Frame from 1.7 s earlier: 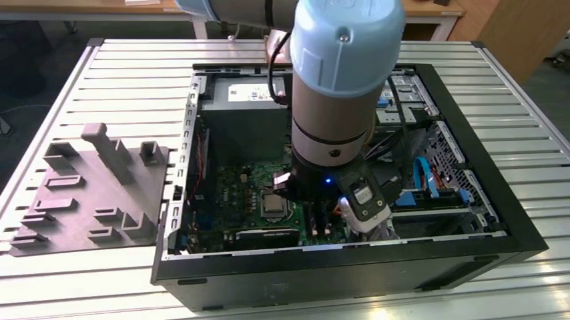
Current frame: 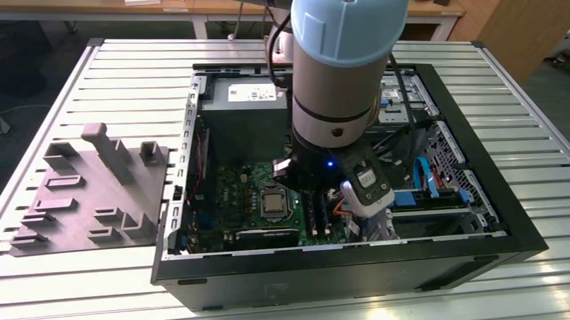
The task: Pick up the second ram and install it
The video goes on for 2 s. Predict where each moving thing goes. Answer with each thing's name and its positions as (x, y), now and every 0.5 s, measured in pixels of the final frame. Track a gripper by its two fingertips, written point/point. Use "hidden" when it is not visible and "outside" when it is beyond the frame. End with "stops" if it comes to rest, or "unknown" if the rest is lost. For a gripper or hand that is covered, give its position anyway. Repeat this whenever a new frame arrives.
gripper: (318, 202)/(318, 202) (317, 194)/(316, 194) (315, 188)/(315, 188) stops

